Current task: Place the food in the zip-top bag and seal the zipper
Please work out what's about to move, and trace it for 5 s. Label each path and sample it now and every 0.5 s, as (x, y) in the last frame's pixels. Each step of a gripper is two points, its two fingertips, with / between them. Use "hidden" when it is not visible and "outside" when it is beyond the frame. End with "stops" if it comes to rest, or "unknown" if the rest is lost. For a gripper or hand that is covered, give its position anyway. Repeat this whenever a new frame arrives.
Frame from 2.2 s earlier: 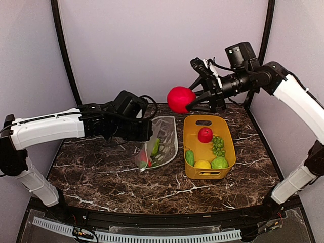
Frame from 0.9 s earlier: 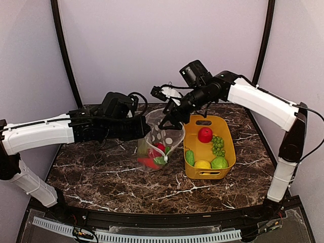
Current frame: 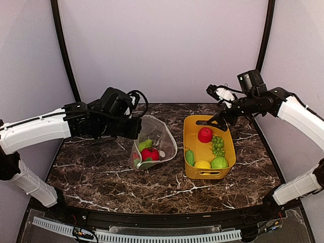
clear zip-top bag: (153, 143) (157, 143) (151, 140) (160, 128) (161, 131) (160, 135) (160, 135) (160, 135) (161, 136) (164, 138) (167, 142)
red apple: (150, 155) (157, 153) (151, 152) (160, 141) (164, 143) (164, 146) (165, 146) (165, 146) (165, 146) (168, 147) (168, 150)
red apple: (205, 135) (205, 135) (205, 135) (205, 135) (205, 135) (205, 135) (204, 136) (206, 127) (200, 121) (183, 122) (170, 126)
orange carrot with green leaves: (137, 161) (144, 152) (139, 150) (152, 140) (151, 144) (151, 149) (151, 149) (151, 149) (152, 149) (155, 150) (157, 154)
light green pear: (144, 146) (158, 141) (155, 139) (157, 131) (163, 133) (164, 135) (165, 135) (165, 135) (165, 136) (165, 137) (162, 141)
robot's left gripper: (140, 128)/(141, 128) (145, 125)/(145, 125) (138, 121)/(139, 121) (151, 107)/(152, 107) (147, 123)/(148, 123) (147, 123)/(147, 123) (147, 123)/(147, 123) (147, 123)/(147, 123) (147, 124)/(148, 124) (151, 124)/(152, 124) (159, 124)/(159, 124)
robot's right gripper: (208, 123)/(218, 106) (205, 130)/(214, 114) (203, 132)/(209, 121) (203, 128)/(210, 118) (202, 136)/(211, 125) (202, 137)/(210, 127) (202, 138)/(209, 129) (202, 139)/(208, 131) (206, 118)/(211, 109) (188, 128)/(186, 115) (171, 130)/(170, 118)

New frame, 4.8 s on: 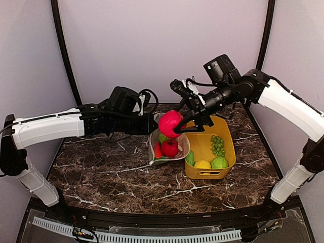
clear zip-top bag: (168, 140) (164, 144) (161, 147) (160, 148) (158, 150) (156, 151) (154, 151) (153, 152) stops
red apple: (170, 148) (164, 153) (158, 159) (156, 160) (154, 162) (151, 162) (149, 162) stops
red apple: (171, 124) (168, 129) (165, 134) (164, 147) (162, 158) (158, 161) (155, 162) stops
orange carrot with green leaves: (158, 151) (154, 159) (151, 167) (150, 169) (145, 170) (140, 169) (137, 169) stops
light green pear: (166, 138) (156, 147) (146, 155) (143, 157) (141, 157) (139, 155) stops
robot's left gripper: (157, 126)/(158, 126) (155, 127)/(155, 127) (153, 131)/(153, 131) (153, 131)/(153, 131) (149, 134)/(150, 134) (144, 133)/(145, 133) (144, 135)/(145, 135) (142, 136)/(142, 135) stops
robot's right gripper: (175, 130)/(172, 118) (173, 135)/(173, 123) (167, 141)/(169, 131) (161, 138)/(165, 126) (174, 130)/(176, 114) (202, 136)/(205, 122) (206, 148)/(209, 136) (206, 160)/(209, 148) (205, 165)/(207, 154) (204, 171)/(206, 161) (203, 172)/(205, 163)

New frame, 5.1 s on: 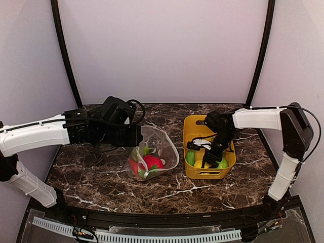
clear zip-top bag: (152, 153) (152, 154) (157, 153) (158, 152) (158, 151) (157, 150) (154, 150) (151, 150) (150, 151) (150, 150) (151, 147)
red apple: (147, 164) (147, 164) (150, 163) (152, 162) (154, 161) (153, 161) (149, 161) (147, 162) (146, 162) (146, 161) (148, 159)
red apple: (153, 164) (154, 165) (160, 165) (162, 164) (163, 162) (163, 161) (159, 161) (156, 163) (155, 164) (154, 162) (154, 159)
yellow lemon: (202, 166) (202, 150) (198, 131) (186, 130) (173, 134) (163, 138) (155, 143) (151, 146) (151, 147) (151, 146) (155, 144)
robot's left gripper: (141, 138)/(142, 138) (143, 138)/(144, 138) (153, 138)/(153, 138) (155, 139)/(155, 139) (153, 134)/(154, 134) (150, 132)/(150, 132) (145, 133)/(145, 133) (141, 133)/(141, 133) (140, 134)/(141, 134) (140, 134)/(141, 134) (136, 138)/(141, 137)
robot's right gripper: (203, 172)/(205, 163) (202, 154)/(205, 145) (200, 136)/(202, 125) (189, 134)/(188, 122) (173, 139)/(172, 128) (163, 143)/(166, 130) (163, 140)/(168, 123) (174, 146)/(178, 139) (173, 147)/(176, 139) (173, 152)/(174, 151) (169, 138)/(169, 138)

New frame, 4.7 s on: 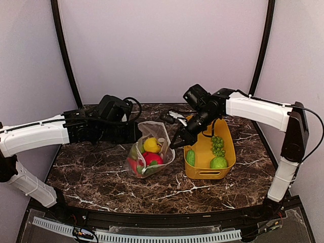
clear zip-top bag: (150, 150) (152, 144) (151, 143) (152, 143) (153, 143) (155, 142) (156, 143) (155, 146) (151, 155) (150, 159) (149, 162)
red apple: (145, 160) (150, 158) (151, 157) (152, 158) (152, 158) hidden hidden (149, 158) (144, 164) (147, 165) (149, 167)
red apple: (154, 161) (154, 158) (155, 156) (156, 156) (157, 155) (158, 155) (159, 155) (158, 157) (154, 167) (152, 171) (150, 173)
yellow lemon: (151, 145) (157, 142) (158, 141) (158, 140) (157, 139) (157, 139) (156, 140) (153, 144) (149, 152) (157, 155) (162, 156)
orange carrot with green leaves: (135, 167) (144, 165) (145, 164) (147, 164) (149, 165) (150, 165) (147, 166) (141, 167) (133, 170) (135, 169) (137, 167)
light green pear: (137, 151) (145, 150) (145, 150) (147, 150) (147, 150) (147, 150) (144, 152) (138, 153) (134, 156) (141, 155) (147, 154)
robot's left gripper: (139, 135)/(141, 134) (135, 137)/(139, 136) (135, 135)/(137, 135) (132, 139)/(138, 139) (133, 145)/(142, 145) (135, 141)/(142, 140) (142, 147)/(150, 147) (143, 141)/(144, 141) (147, 145)/(147, 145) (143, 142)/(143, 142) (140, 143)/(140, 144)
robot's right gripper: (171, 147)/(171, 147) (169, 139)/(169, 139) (167, 133)/(167, 133) (167, 134)/(167, 133) (168, 133)/(168, 133) (170, 131)/(170, 130) (170, 130)/(170, 130) (172, 129)/(172, 128) (203, 136)/(206, 127) (215, 159)/(217, 147) (218, 167)/(221, 151)

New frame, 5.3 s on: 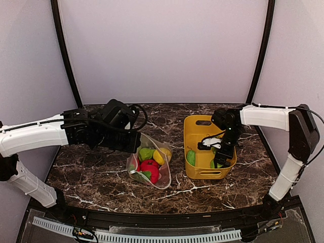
clear zip-top bag: (149, 162) (149, 162) (148, 161) (150, 155) (150, 156) (152, 158) (152, 154) (152, 154) (148, 153) (144, 151) (146, 145)
red apple: (149, 167) (149, 167) (148, 166) (149, 163) (149, 162) (151, 162) (151, 161) (150, 161) (148, 160) (146, 159) hidden
red apple: (150, 174) (150, 174) (149, 173) (152, 168) (153, 167) (155, 166) (157, 164) (156, 163) (152, 163) (146, 164) (149, 160)
yellow lemon: (162, 156) (162, 156) (161, 156) (160, 153) (159, 152) hidden hidden hidden hidden (153, 148) (161, 146)
round green cabbage: (218, 165) (216, 157) (206, 130) (180, 136) (161, 150) (159, 157) (155, 146) (156, 146) (149, 147) (138, 147) (139, 144)
orange carrot with green leaves: (137, 167) (137, 167) (136, 165) (136, 164) (136, 164) (136, 163) (137, 163) (136, 163) (133, 163) (130, 163) (135, 162)
light green pear: (146, 154) (146, 154) (146, 154) (147, 151) (148, 150) (148, 150) (145, 151) (145, 150) (143, 148) (142, 146) (138, 148)
robot's left gripper: (139, 144)/(140, 144) (139, 144)/(140, 144) (141, 142)/(141, 142) (143, 137)/(143, 137) (144, 137)/(145, 137) (147, 138)/(147, 138) (147, 138)/(148, 138) (144, 140)/(144, 140) (130, 134)/(131, 134) (132, 136)/(133, 136) (133, 136)/(133, 136)
robot's right gripper: (217, 170)/(220, 157) (214, 160)/(216, 151) (204, 133)/(206, 124) (182, 142)/(177, 129) (160, 155)/(155, 141) (161, 163)/(157, 148) (156, 153)/(156, 136) (153, 153)/(154, 130) (158, 133)/(163, 111) (159, 161)/(162, 150) (158, 150)/(158, 149)

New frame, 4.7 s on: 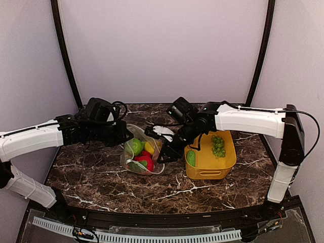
clear zip-top bag: (142, 151) (148, 141) (148, 144) (148, 151) (148, 151) (147, 152) stops
red apple: (145, 158) hidden hidden hidden hidden (151, 164) stops
red apple: (144, 164) (152, 157) (154, 158) (151, 165) (151, 166) (150, 167) stops
yellow lemon: (153, 148) (166, 144) (163, 146) (159, 152) stops
round green cabbage: (134, 147) (142, 143) (142, 146) (140, 152) stops
small green cucumber: (190, 158) (190, 158) (190, 158) (190, 158) (190, 158) (190, 158) (190, 159) (192, 159) (197, 158) (198, 157) (200, 159)
orange carrot with green leaves: (129, 163) (139, 162) (142, 165) (140, 169) stops
light green pear: (142, 145) (135, 149) (138, 153) (147, 152) stops
robot's left gripper: (132, 136)/(133, 136) (135, 129)/(136, 129) (137, 136)/(137, 136) (136, 141)/(136, 141) (135, 140)/(136, 140) (135, 139)/(135, 139) (133, 140)/(133, 140) stops
robot's right gripper: (159, 162)/(161, 155) (155, 141)/(155, 141) (157, 137)/(158, 136) (166, 134)/(173, 120) (198, 131)/(205, 118) (194, 142)/(200, 135) (187, 154)/(197, 149) (187, 158)/(197, 151) (195, 151)/(203, 146) (195, 145)/(204, 139) (197, 155)/(205, 151)

